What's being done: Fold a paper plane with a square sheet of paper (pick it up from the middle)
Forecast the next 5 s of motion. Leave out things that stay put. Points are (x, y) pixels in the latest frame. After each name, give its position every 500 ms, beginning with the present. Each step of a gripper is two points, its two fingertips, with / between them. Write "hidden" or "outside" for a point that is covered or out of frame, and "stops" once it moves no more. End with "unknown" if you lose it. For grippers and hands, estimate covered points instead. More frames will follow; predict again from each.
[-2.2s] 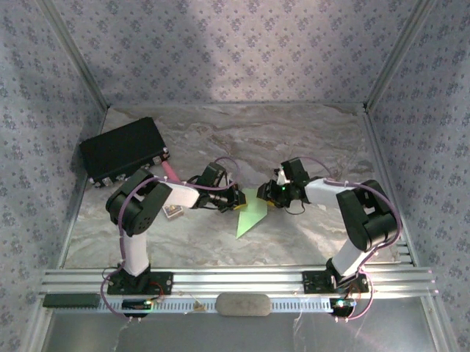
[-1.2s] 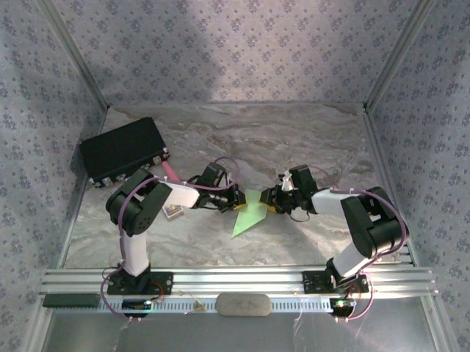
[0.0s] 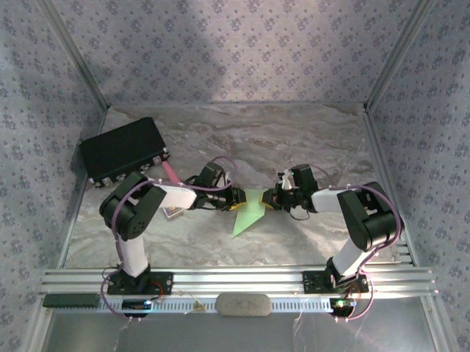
robot's left gripper: (242, 203)/(246, 201) (237, 201)/(247, 201) (245, 220)/(256, 226) (245, 221)/(256, 228) (248, 221)/(260, 232) (244, 223)/(252, 230) (243, 221)/(250, 228) (242, 220)/(249, 226) (242, 221)/(247, 225) stops
robot's right gripper: (260, 200)/(260, 201) (261, 200)/(261, 200) (262, 200)/(262, 200) (263, 200)/(263, 200) (263, 201)/(263, 201) (263, 201)/(263, 201) (262, 200)/(263, 200) (262, 200)/(262, 200) (262, 200)/(262, 200) (262, 199)/(262, 200) (272, 192)/(278, 197)

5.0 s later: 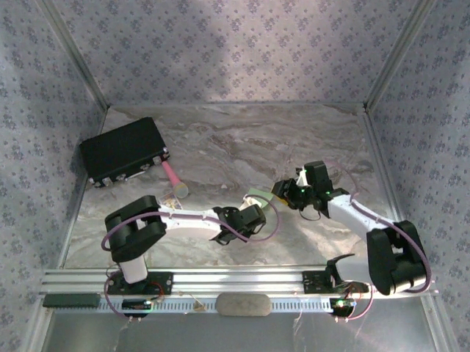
green folded paper: (254, 208) (257, 207) (259, 206) stops
robot's left gripper: (244, 223)/(244, 223) (247, 225)/(247, 225) (252, 222)/(252, 222) (258, 221)/(258, 221) (259, 220)/(259, 220) (259, 220)/(259, 220) (259, 219)/(259, 219) (259, 219)/(259, 219) (258, 219)/(259, 219) (257, 221)/(257, 221) (257, 223)/(257, 222)
robot's right gripper: (272, 192)/(278, 197) (275, 195)/(281, 201) (277, 195)/(282, 200) (270, 197)/(273, 199) (266, 203)/(268, 204) (261, 201)/(263, 202) stops

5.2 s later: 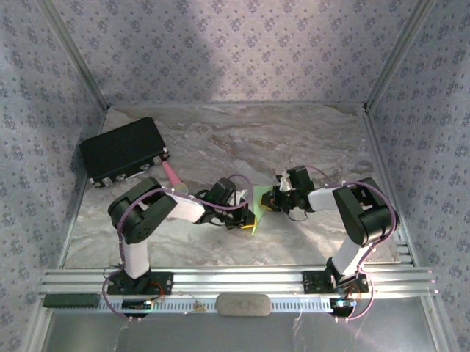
robot's left gripper: (256, 224)/(256, 224) (256, 227)/(256, 227) (255, 229)/(255, 229) (254, 232)/(254, 232) (253, 235)/(253, 235) (248, 242)/(249, 242) (267, 214)/(268, 214) (266, 216)/(267, 216) (261, 221)/(262, 221) (254, 231)/(255, 231) (249, 236)/(249, 236)

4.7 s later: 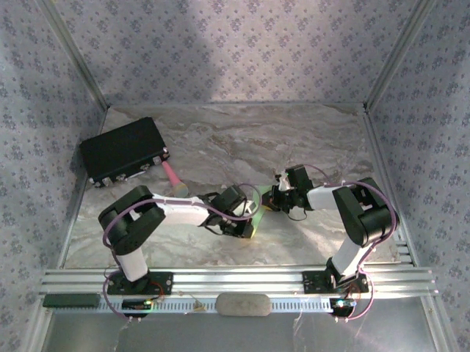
green folded paper: (260, 204) (260, 205) (260, 205) (260, 206) (259, 209) (258, 211) stops
robot's left gripper: (251, 236)/(251, 236) (251, 225)/(251, 225) (260, 213)/(260, 213) (255, 220)/(255, 220) (253, 224)/(253, 224) stops
robot's right gripper: (261, 204)/(261, 204) (260, 204)/(261, 204) (260, 204)/(261, 204) (265, 204)/(266, 205) (258, 207)/(260, 207) (264, 204)/(265, 204) (272, 192)/(273, 192) (267, 187)/(268, 188) (256, 204)/(257, 204) (255, 211)/(256, 211) (256, 211)/(256, 211)

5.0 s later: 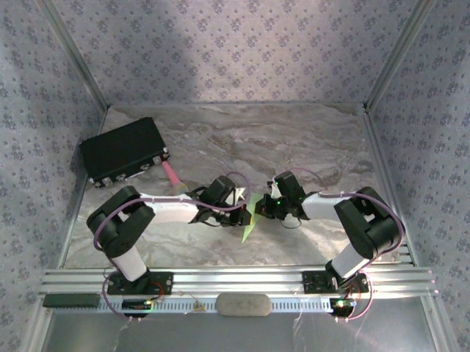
green folded paper: (254, 212) (254, 212) (254, 211) (256, 210) (259, 208) (264, 203) stops
robot's left gripper: (251, 223)/(251, 223) (249, 233)/(249, 233) (249, 233)/(249, 233) (248, 233)/(248, 233) (248, 233)/(248, 233) (247, 229)/(247, 229) (256, 223)/(256, 223) stops
robot's right gripper: (256, 211)/(256, 211) (257, 210)/(257, 210) (251, 213)/(252, 213) (249, 222)/(249, 222) (256, 218)/(256, 218) (259, 214)/(259, 214) (258, 215)/(259, 215) (259, 213)/(259, 213) (267, 206)/(267, 206) (274, 197)/(274, 198) (275, 194)/(276, 195)

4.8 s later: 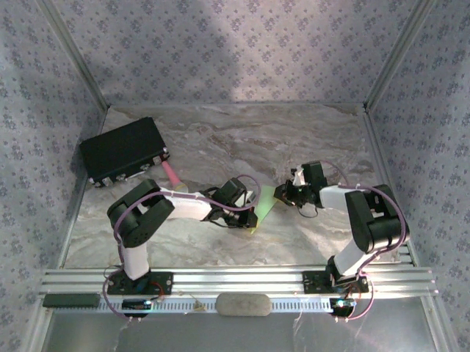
green folded paper: (265, 203) (265, 203) (266, 203) (265, 208) (265, 208) (265, 208) (265, 208) (266, 208) (267, 208) (258, 205) (243, 204)
robot's left gripper: (256, 226)/(256, 226) (256, 226)/(256, 226) (256, 226)/(256, 226) (253, 226)/(256, 226) (248, 212)/(255, 211) (251, 218)/(256, 217) (253, 220)/(256, 220) (257, 222)/(260, 221) (260, 222)/(264, 221) (260, 222)/(260, 222) (236, 206)/(237, 206)
robot's right gripper: (273, 195)/(274, 196) (280, 188)/(281, 189) (287, 180)/(288, 181) (280, 202)/(282, 204) (276, 212)/(279, 215) (272, 214)/(275, 216) (268, 215)/(271, 217) (267, 219)/(270, 221) (267, 220)/(270, 221) (269, 219)/(271, 221) (276, 216)/(278, 218)

